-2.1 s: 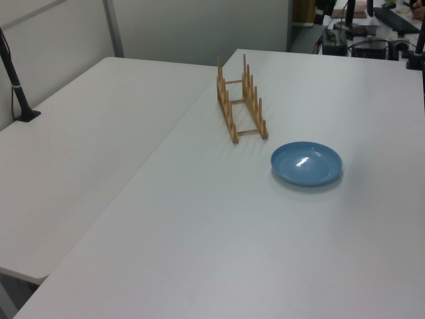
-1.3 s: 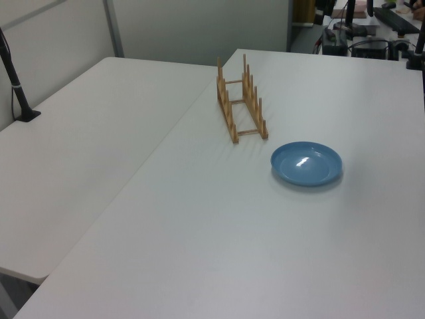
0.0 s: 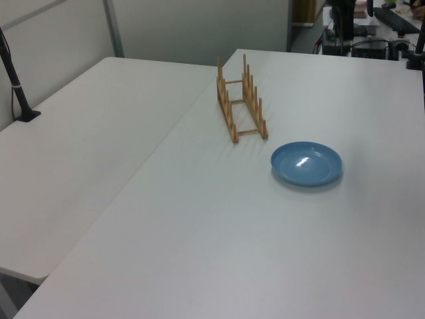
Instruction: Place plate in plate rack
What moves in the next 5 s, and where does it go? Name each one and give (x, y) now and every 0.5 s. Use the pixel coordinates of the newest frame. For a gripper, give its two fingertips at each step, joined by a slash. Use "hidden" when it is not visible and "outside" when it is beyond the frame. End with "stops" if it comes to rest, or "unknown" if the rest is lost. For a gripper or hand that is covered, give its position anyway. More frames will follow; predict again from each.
blue plate: (306, 163) (306, 163) (306, 163) (306, 163) (303, 163) (288, 161) (273, 145) (257, 100) (258, 62) (258, 59) (249, 72)
gripper: (339, 36)/(345, 50) (318, 76)/(319, 91) (310, 106)/(306, 121) (302, 129)/(295, 144) (301, 142)/(296, 154) (297, 146)/(296, 148) (282, 119)/(281, 120) (267, 79)/(267, 80) (270, 33)/(269, 34) (268, 27)/(268, 29) (259, 40)/(258, 42)

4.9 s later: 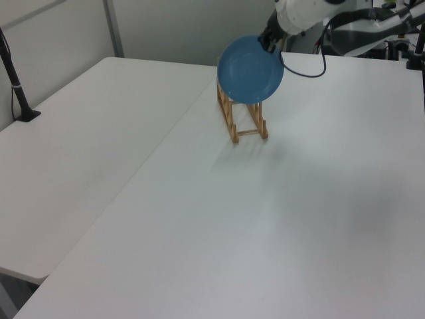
blue plate: (250, 70) (244, 80) (244, 92) (245, 96) (248, 102) stops
gripper: (261, 38)/(260, 40) (254, 48)/(253, 50) (252, 62)/(252, 64) (250, 66)/(250, 68) (251, 61)/(248, 74) (253, 47)/(245, 69) (254, 39)/(240, 57) (266, 39)/(243, 48) (298, 51)/(270, 56) (322, 47)/(297, 55) (316, 40)/(309, 51)

